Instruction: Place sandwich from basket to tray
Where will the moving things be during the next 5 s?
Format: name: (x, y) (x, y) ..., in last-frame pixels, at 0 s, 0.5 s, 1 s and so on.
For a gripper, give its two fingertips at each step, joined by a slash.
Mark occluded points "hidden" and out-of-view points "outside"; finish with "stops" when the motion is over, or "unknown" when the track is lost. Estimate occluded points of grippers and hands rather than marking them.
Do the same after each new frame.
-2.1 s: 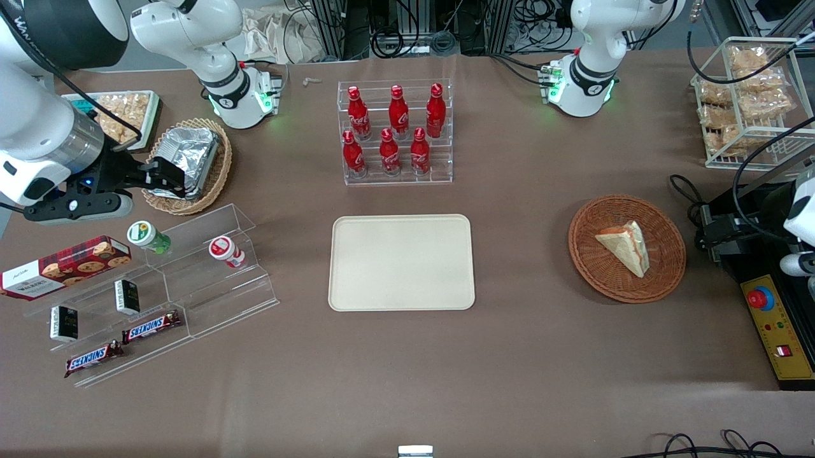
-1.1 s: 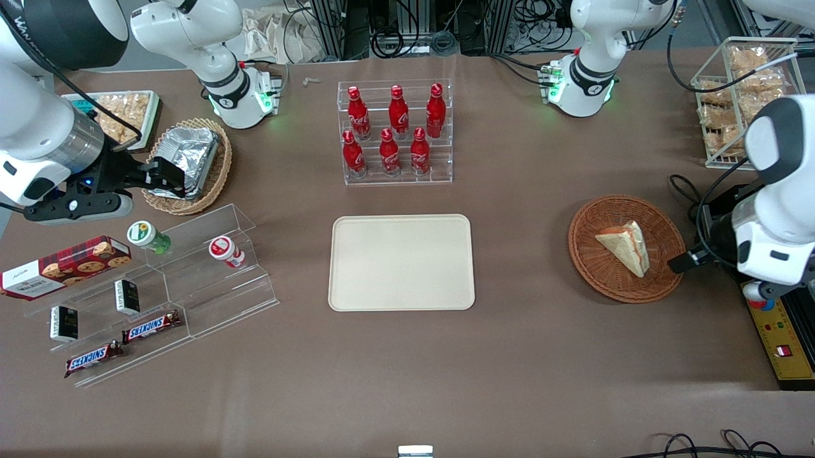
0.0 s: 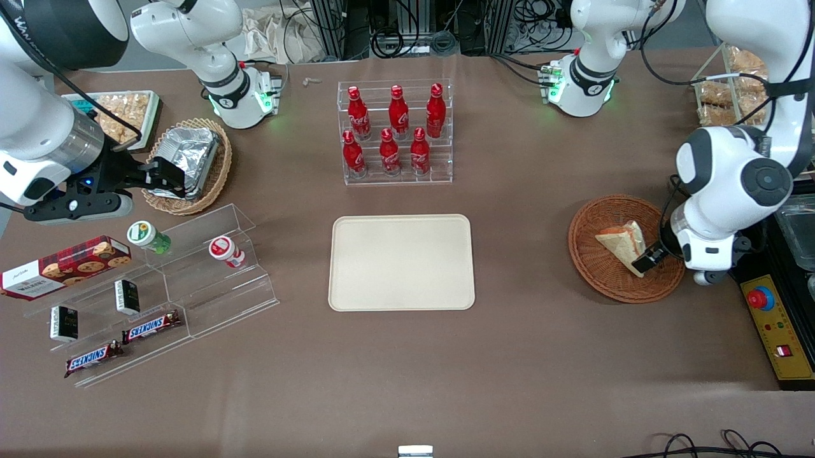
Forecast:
wrapped triangular sandwich: (625, 247) (625, 247) (625, 247) (625, 247) (625, 247) (631, 248) (635, 248) (633, 247) (543, 254) (488, 274) (461, 286)
gripper: (637, 266)/(661, 242) (628, 259)/(651, 236) (624, 256)/(646, 233) (618, 254)/(639, 232) (619, 251)/(631, 238) (624, 247)/(630, 241) (637, 240)/(643, 236) (639, 235)/(648, 233) (540, 240)/(549, 240) (480, 265)/(488, 265) (462, 281)/(468, 280)

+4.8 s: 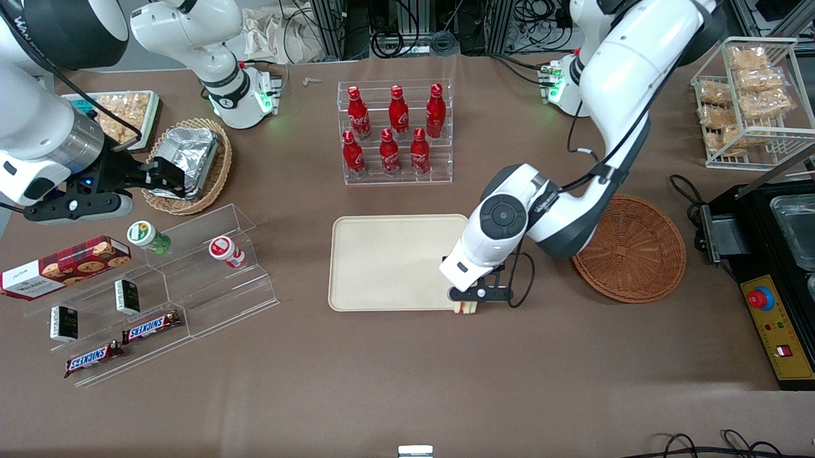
wrapped triangular sandwich: (465, 285) (457, 286) (451, 282) stops
gripper: (463, 274)/(471, 274) (455, 278)/(461, 278) (447, 275)/(453, 275) (444, 269)/(450, 269) (434, 269)/(463, 267) (458, 281)/(495, 276) (542, 295)/(585, 282) (624, 282)/(668, 267) (652, 258)/(697, 246) (653, 253)/(699, 242) (644, 244)/(692, 236)

